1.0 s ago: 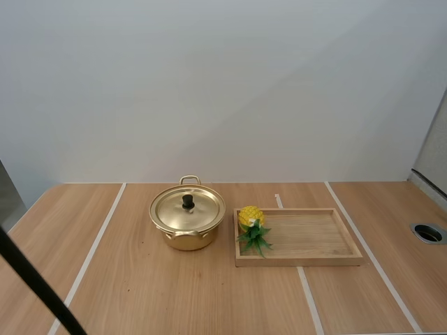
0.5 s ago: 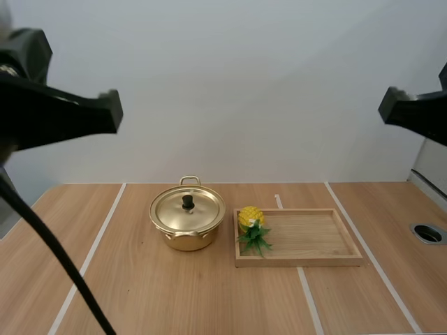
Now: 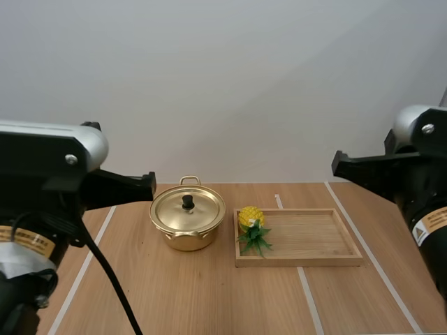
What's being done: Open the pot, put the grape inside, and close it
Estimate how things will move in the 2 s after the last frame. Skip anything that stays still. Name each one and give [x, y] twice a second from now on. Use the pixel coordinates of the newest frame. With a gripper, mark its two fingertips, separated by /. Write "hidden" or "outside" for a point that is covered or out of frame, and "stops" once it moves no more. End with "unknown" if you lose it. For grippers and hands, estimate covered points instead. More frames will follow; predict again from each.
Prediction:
robot's left gripper: [88, 127]/[88, 127] [119, 200]/[119, 200] [126, 226]/[126, 226] [123, 239]/[123, 239] [123, 239]/[123, 239]
robot's right gripper: [396, 135]/[396, 135] [356, 206]/[356, 206] [342, 233]/[342, 233] [343, 249]/[343, 249] [342, 250]/[342, 250]

